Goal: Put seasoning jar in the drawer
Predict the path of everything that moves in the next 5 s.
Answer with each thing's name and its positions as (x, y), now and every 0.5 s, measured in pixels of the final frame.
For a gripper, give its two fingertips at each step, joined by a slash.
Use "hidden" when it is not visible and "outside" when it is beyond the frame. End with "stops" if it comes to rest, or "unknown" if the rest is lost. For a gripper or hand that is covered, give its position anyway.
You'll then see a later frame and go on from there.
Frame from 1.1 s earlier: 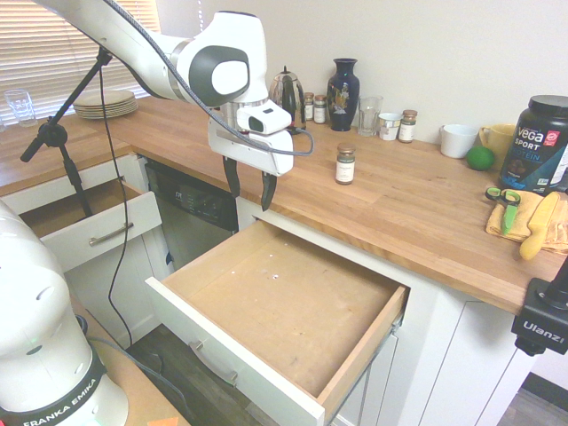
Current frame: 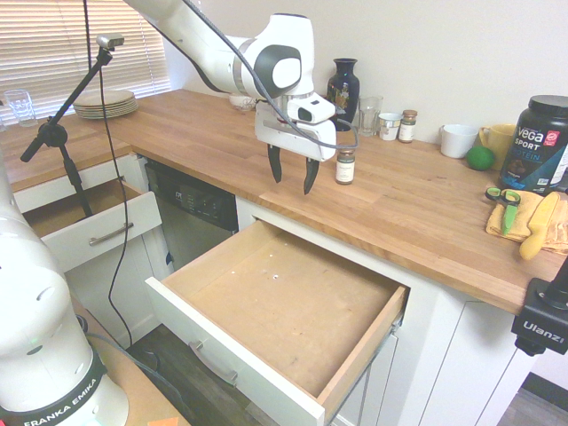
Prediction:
seasoning jar with white label: (345, 164) (345, 164) (345, 164) (345, 164) (345, 164) (345, 164) (345, 164) (344, 164) (345, 159) (347, 151) (342, 153)
gripper: (311, 189)/(285, 179) (338, 170)/(313, 161) (350, 161)/(325, 153) (355, 159)/(331, 152) (356, 164)/(332, 156) (356, 175)/(332, 167) (355, 175)/(335, 168) (351, 173)/(340, 170) (353, 168)/(342, 164) (355, 158)/(344, 154) (351, 162)/(340, 158)

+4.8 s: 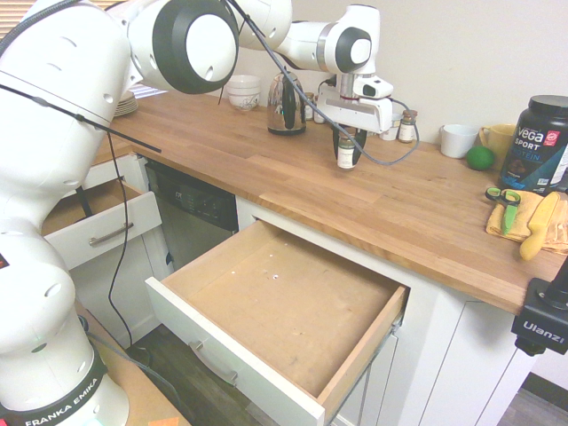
seasoning jar with white label: (346, 150) (336, 158) (313, 172) (289, 193) (275, 219) (278, 253) (282, 278) (283, 287) (284, 293) stops
gripper: (354, 160)/(343, 156) (345, 168)/(333, 164) (323, 184)/(311, 179) (297, 207)/(285, 200) (283, 234)/(272, 227) (287, 267)/(276, 259) (290, 295)/(279, 288) (291, 302)/(281, 295) (290, 302)/(280, 294) (298, 302)/(280, 289) (302, 280)/(278, 262)

